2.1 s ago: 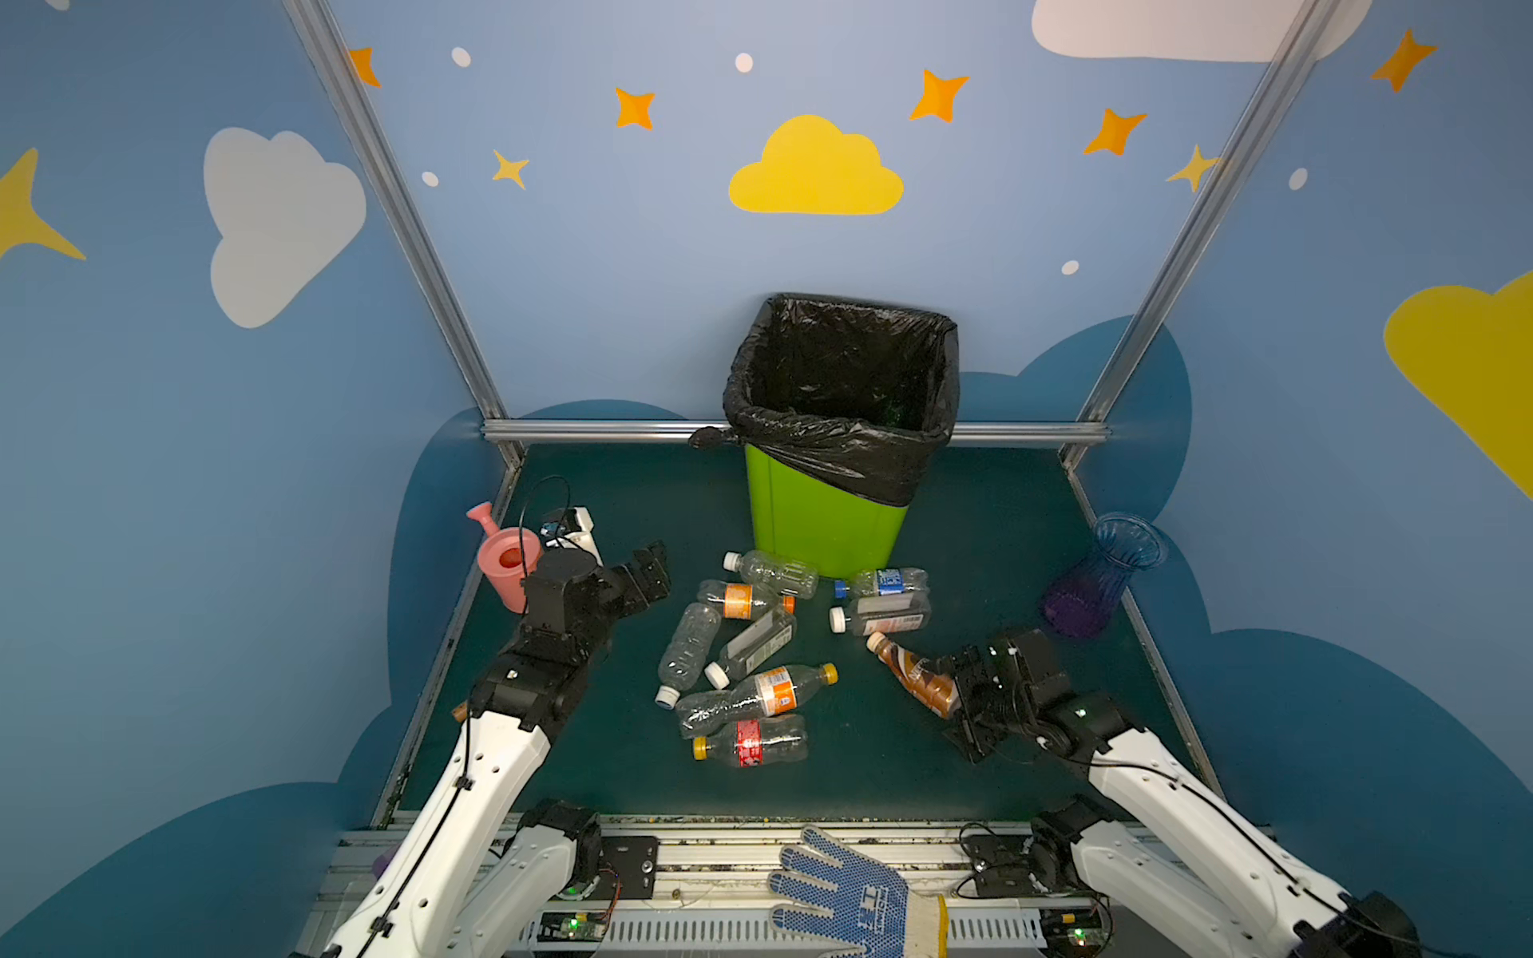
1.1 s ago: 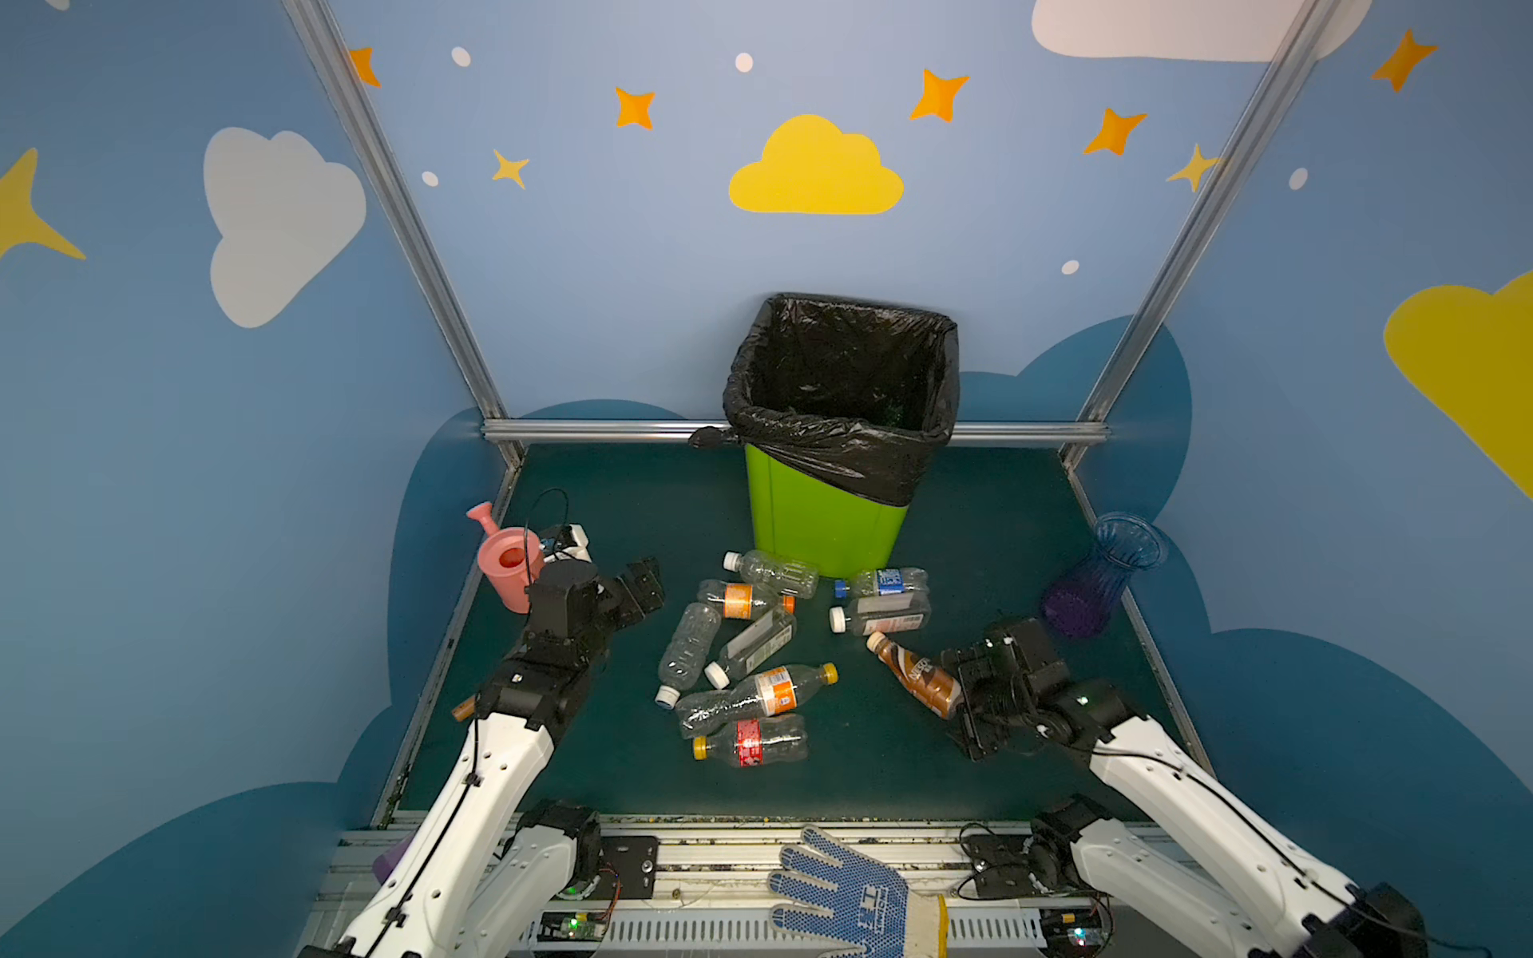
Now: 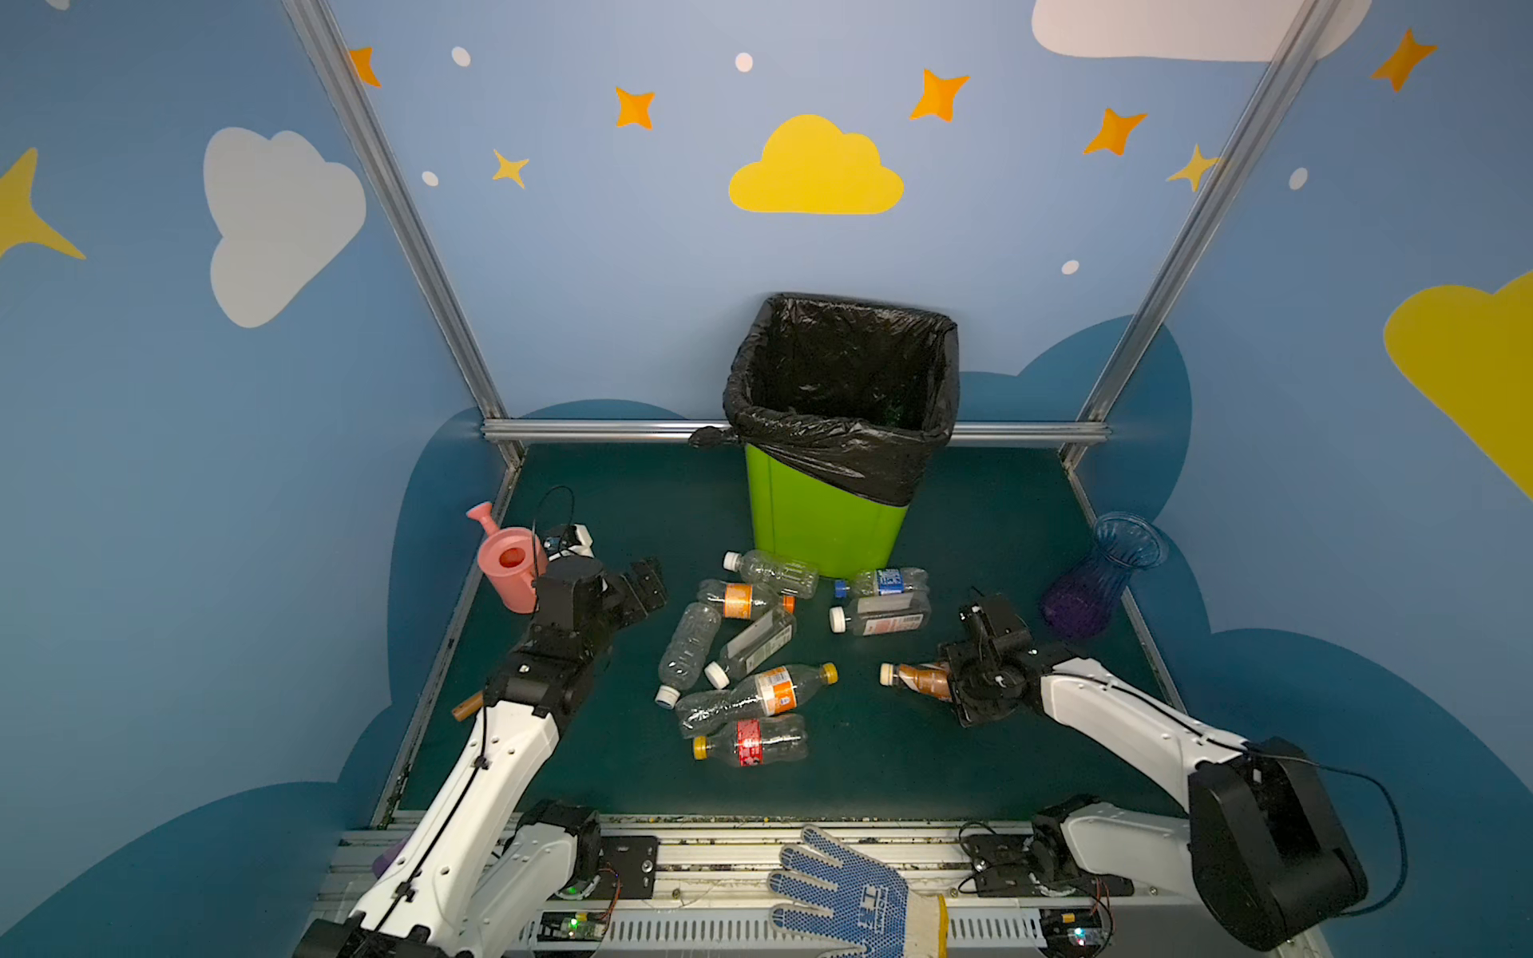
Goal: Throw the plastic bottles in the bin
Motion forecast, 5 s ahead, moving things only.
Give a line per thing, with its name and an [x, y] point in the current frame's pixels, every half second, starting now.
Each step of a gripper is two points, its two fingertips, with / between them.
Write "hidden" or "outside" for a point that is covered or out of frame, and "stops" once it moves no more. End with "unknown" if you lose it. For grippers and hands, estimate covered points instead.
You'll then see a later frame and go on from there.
brown drink bottle: [929, 683] [958, 639] [1110, 478] [1176, 359] [881, 401] [822, 410] stops
red-label bottle with yellow cap: [752, 742] [752, 742] [752, 742] [752, 742] [752, 742] [752, 742] [752, 742] [752, 742] [753, 755] [757, 766] [771, 680]
left gripper: [632, 568]/[656, 560] [630, 572]/[654, 566] [626, 579]/[649, 584] [623, 576]/[645, 594] [623, 573]/[646, 582] [639, 617]/[665, 615] [688, 687]/[713, 694] [737, 757]/[762, 772] [759, 761]/[774, 789] [770, 752]/[778, 789] [771, 665]/[788, 701]
right gripper: [946, 661]/[951, 709] [967, 616]/[983, 659] [1104, 458]/[1128, 476] [1222, 309]/[1257, 302] [1096, 267]/[1148, 274] [1050, 344]/[1095, 367] [1039, 455]/[1075, 497] [1027, 567]/[1055, 628] [1029, 590]/[1054, 658] stops

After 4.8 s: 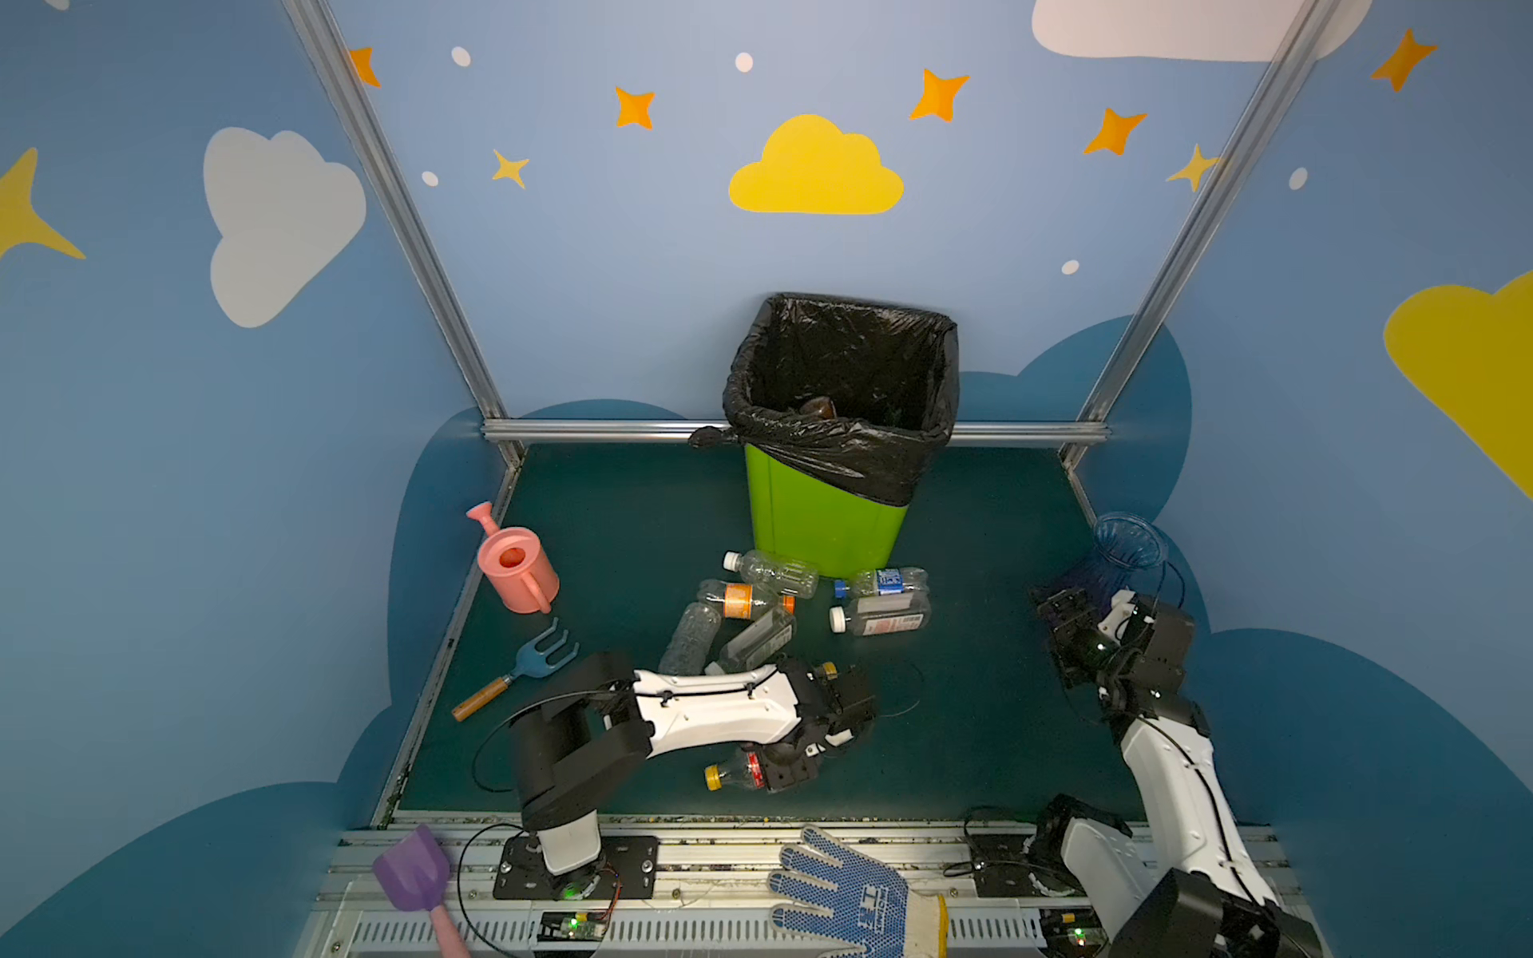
red-label bottle with yellow cap: [762, 766] [781, 582] [671, 288] [822, 376] hidden hidden hidden hidden hidden hidden hidden
white-capped bottle with red and white label: [879, 616] [879, 616] [879, 616] [879, 616] [879, 616] [879, 616] [879, 616] [886, 626] [928, 603] [972, 576] [1029, 508]
left gripper: [771, 752]/[781, 786] [771, 565]/[795, 604] [663, 271]/[739, 280] [808, 325]/[863, 319] [727, 216]/[825, 234] [681, 450]/[734, 445] [634, 548]/[678, 537] [613, 588]/[652, 576] [611, 597]/[646, 586] [608, 605]/[641, 595] [606, 612]/[637, 604]
right gripper: [1035, 594]/[1059, 663] [1037, 587]/[1059, 661] [1035, 589]/[1059, 659] [1035, 585]/[1057, 656] [1012, 589]/[1036, 658] [939, 567]/[954, 632] [911, 579]/[925, 637] [903, 597]/[919, 639] [940, 575]/[959, 614] [980, 549]/[1000, 586] [1061, 471]/[1082, 507]

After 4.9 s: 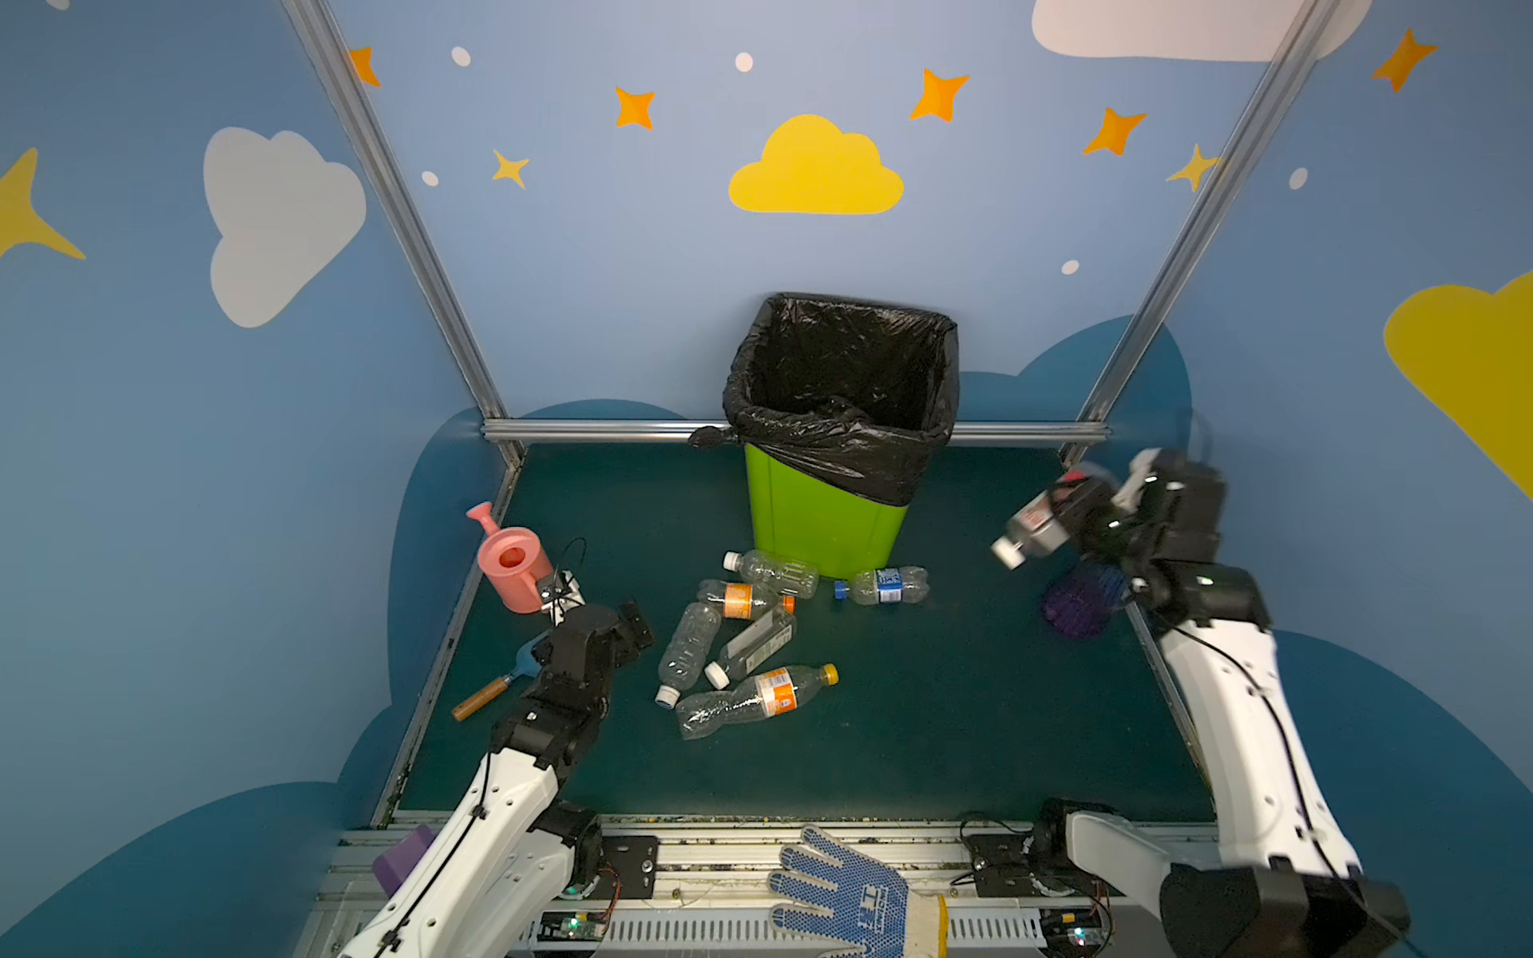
white-capped bottle with red and white label: [1049, 517] [950, 473] [851, 428] [805, 407] stops
long orange-label bottle with yellow cap: [757, 699] [757, 699] [757, 699] [757, 699] [757, 699] [757, 699] [757, 699] [763, 706] [775, 678] [724, 519] [645, 357]
left gripper: [606, 611]/[637, 604] [605, 615]/[636, 605] [604, 618]/[635, 607] [636, 625]/[666, 620] [699, 657]/[726, 668] [749, 692]/[771, 714] [770, 696]/[787, 727] [774, 693]/[787, 729] [773, 664]/[792, 696] [709, 521]/[755, 535] [603, 340]/[688, 331]
right gripper: [1054, 491]/[1073, 529] [1087, 389]/[1119, 420] [1120, 287]/[1164, 310] [1071, 360]/[1109, 384] [1005, 523]/[1034, 568] [1001, 583]/[1034, 644] [1011, 598]/[1043, 664] [1021, 606]/[1051, 674] [1031, 610]/[1058, 679] stops

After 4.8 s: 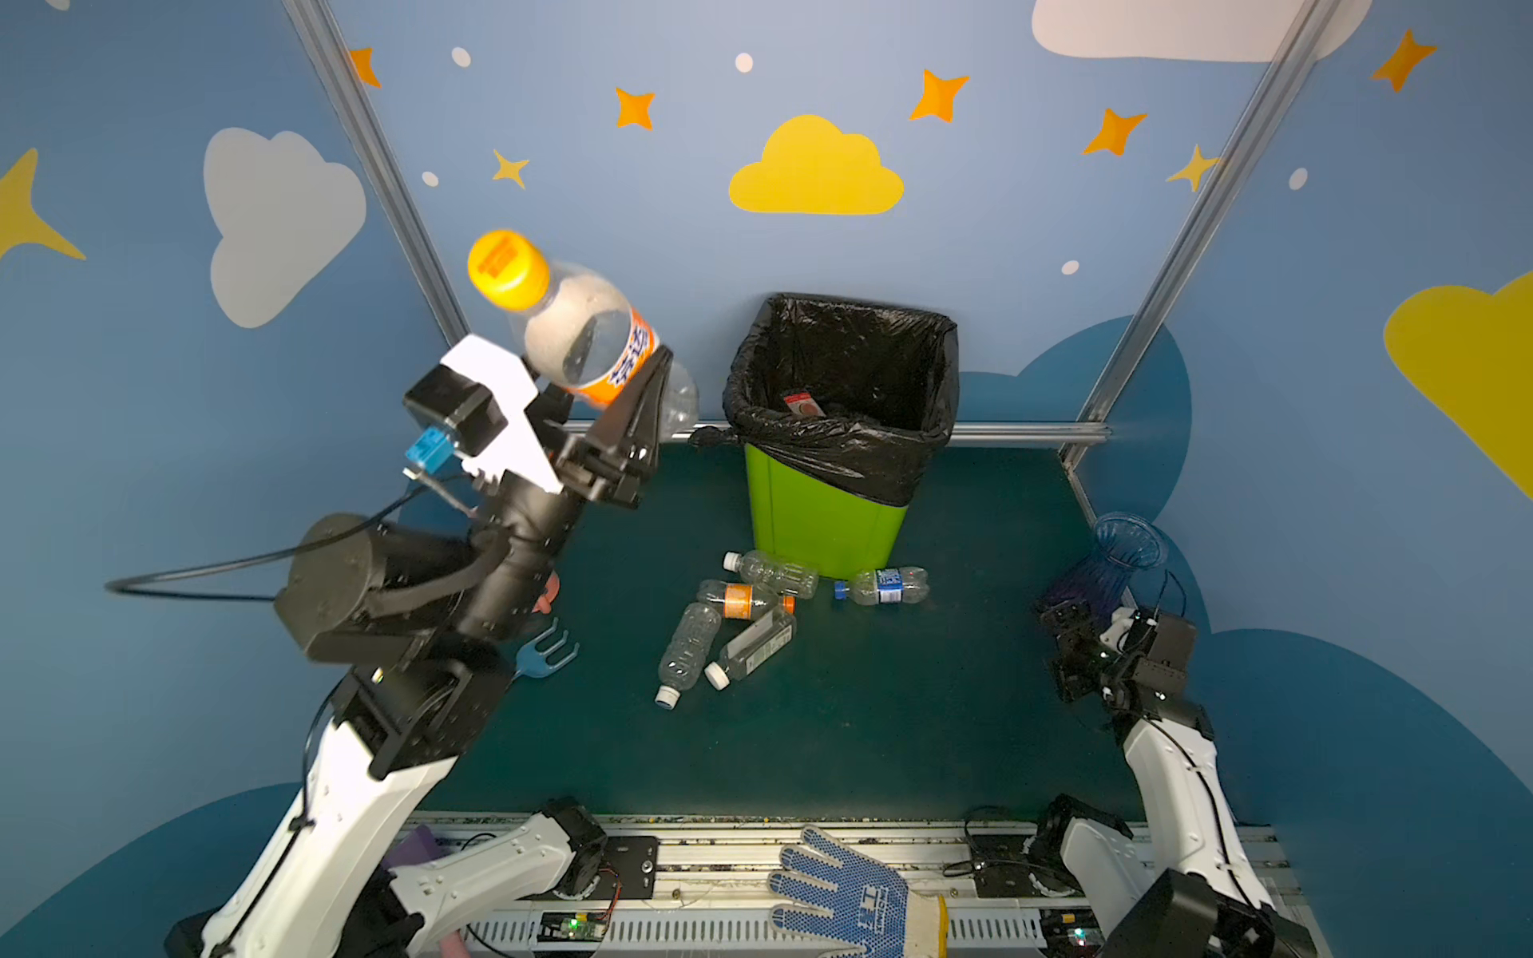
long orange-label bottle with yellow cap: [596, 345] [743, 381] [889, 417] stops
blue-label bottle with blue cap: [881, 587] [881, 587] [881, 587] [881, 587] [881, 587] [881, 587] [891, 593] [910, 605] [1077, 494] [1255, 374] [1091, 352]
left gripper: [584, 366]/[666, 350] [639, 286]/[733, 295] [695, 206]/[800, 239] [668, 438]/[721, 426] [647, 572]/[687, 558] [633, 604]/[669, 592] [630, 609]/[663, 598] [630, 613]/[663, 605] [639, 615]/[670, 613] [648, 617]/[677, 620] [656, 617]/[683, 622]
right gripper: [1037, 611]/[1061, 683] [1031, 608]/[1055, 680] [1025, 606]/[1049, 678] [965, 596]/[989, 663] [913, 558]/[927, 620] [905, 559]/[918, 618] [902, 570]/[918, 616] [907, 582]/[931, 618] [1069, 466]/[1094, 486] [1241, 342]/[1267, 344] [1160, 288]/[1194, 286]

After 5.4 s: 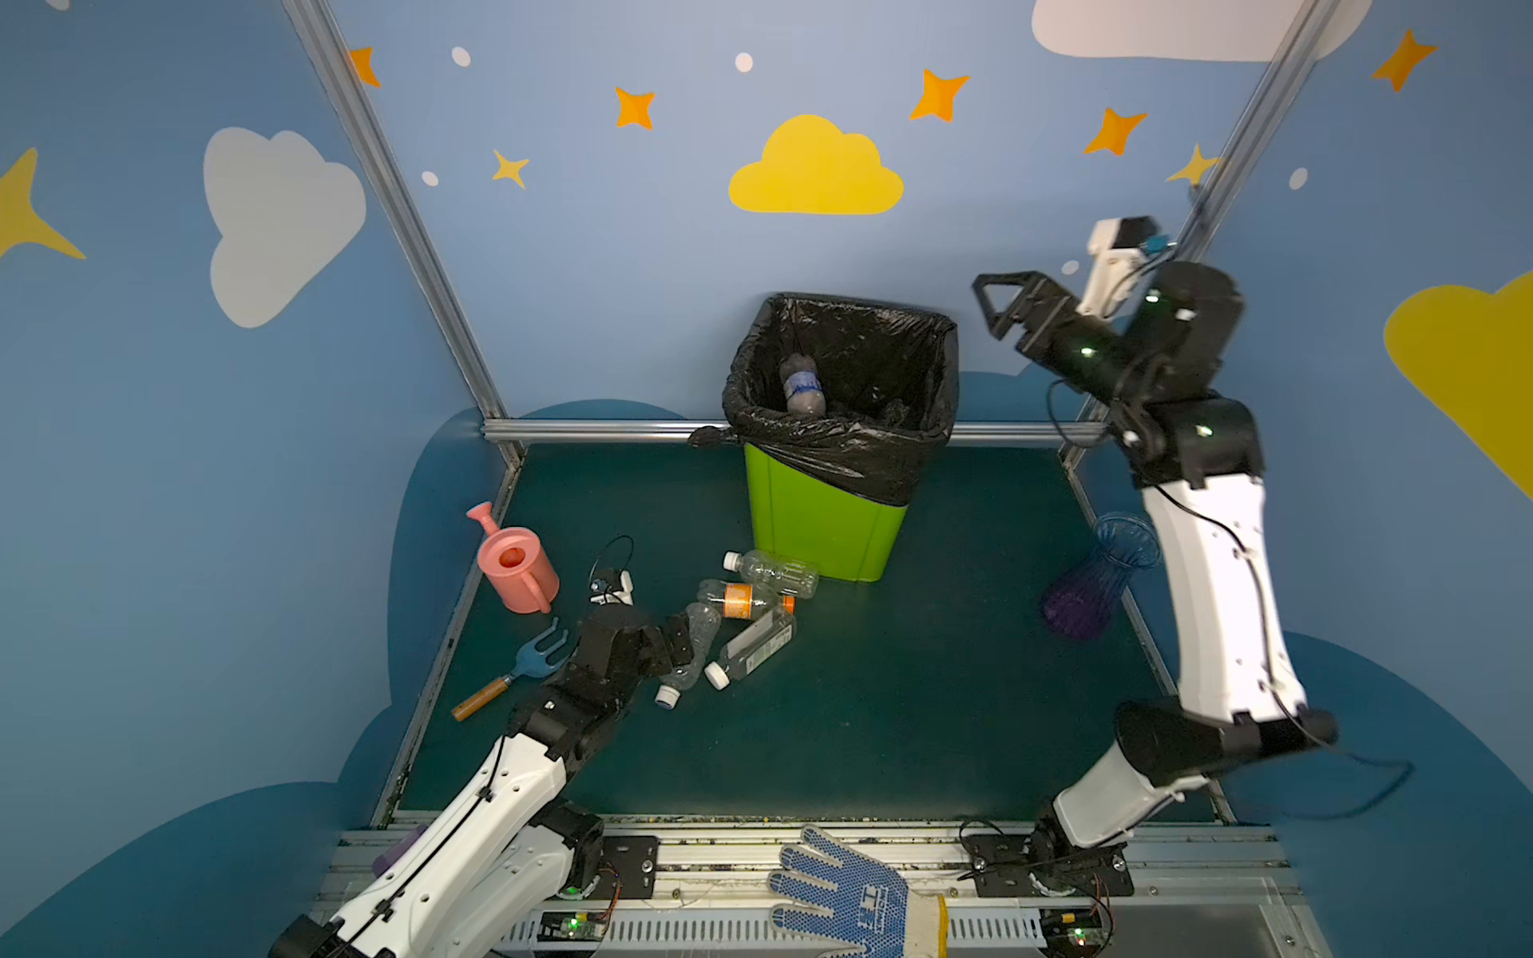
blue-label bottle with blue cap: [802, 383] [825, 395] [841, 402] [841, 402] [841, 402] [841, 402] [841, 402] [845, 403] [852, 405] stops
square clear bottle with pale green label: [752, 644] [752, 644] [752, 644] [759, 652] [764, 653] [733, 539] [719, 390] [755, 444] [774, 599] [793, 754] [804, 827]
left gripper: [661, 616]/[687, 620] [713, 631]/[742, 648] [749, 644]/[780, 670] [753, 644]/[784, 673] [754, 642]/[785, 666] [714, 537]/[754, 548] [695, 313]/[747, 321] [709, 273]/[764, 281] [678, 395]/[723, 395] [647, 518]/[683, 509] [625, 591]/[655, 578]
right gripper: [977, 283]/[1020, 285] [997, 413]/[1032, 436] [997, 546]/[1030, 596] [992, 591]/[1030, 656] [1002, 590]/[1039, 654] [1006, 589]/[1041, 654] [1009, 585]/[1042, 650] [978, 601]/[1007, 663] [912, 641]/[932, 694] [845, 681]/[857, 725] [805, 734]/[825, 758]

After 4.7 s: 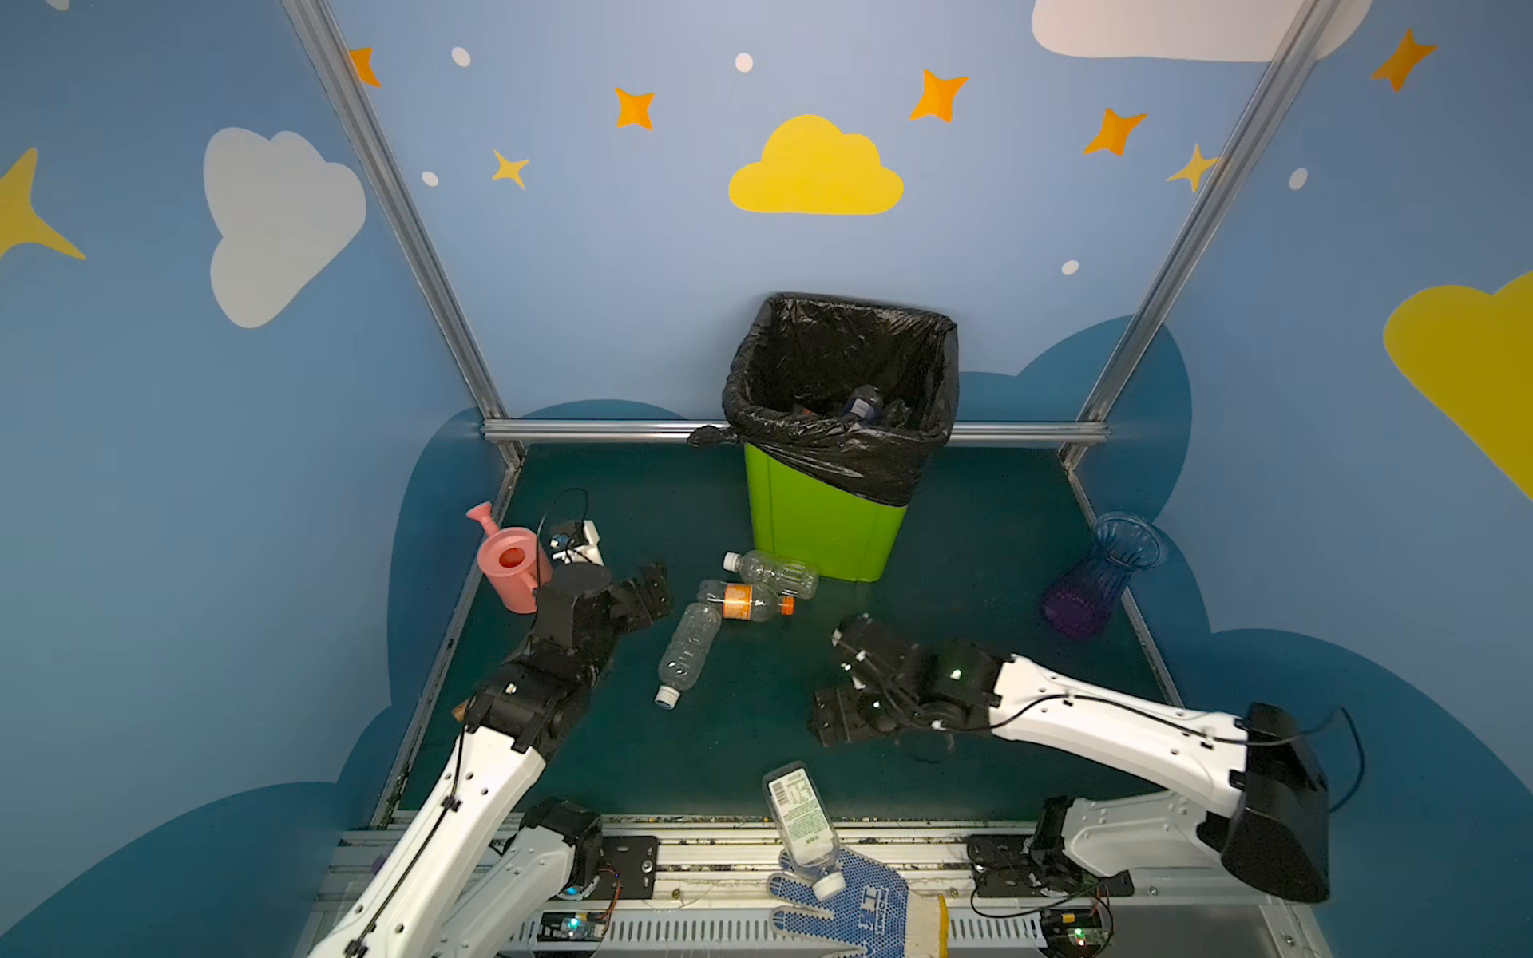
square clear bottle with pale green label: [802, 826] [806, 827] [810, 829] [980, 594] [1193, 307] [984, 360] [816, 402] stops
unlabelled clear bottle with white cap: [687, 651] [687, 651] [687, 651] [687, 651] [687, 651] [687, 651] [687, 651] [687, 651] [692, 658] [693, 654] [609, 480]
left gripper: [632, 575]/[663, 563] [618, 605]/[648, 592] [604, 635]/[632, 620] [628, 620]/[653, 625] [659, 601]/[678, 630] [669, 601]/[687, 634] [678, 605]/[698, 637] [676, 626]/[717, 635] [669, 639]/[721, 644] [670, 639]/[717, 644] [581, 473]/[636, 461]
right gripper: [814, 699]/[822, 740] [798, 764]/[829, 774] [781, 829]/[836, 807] [936, 593]/[1012, 575] [1131, 304]/[1231, 290] [1081, 278]/[1178, 263] [1041, 291]/[1124, 282] [1035, 467]/[1065, 483] [1024, 528]/[1052, 558] [1032, 528]/[1058, 560] [1039, 527]/[1063, 561]

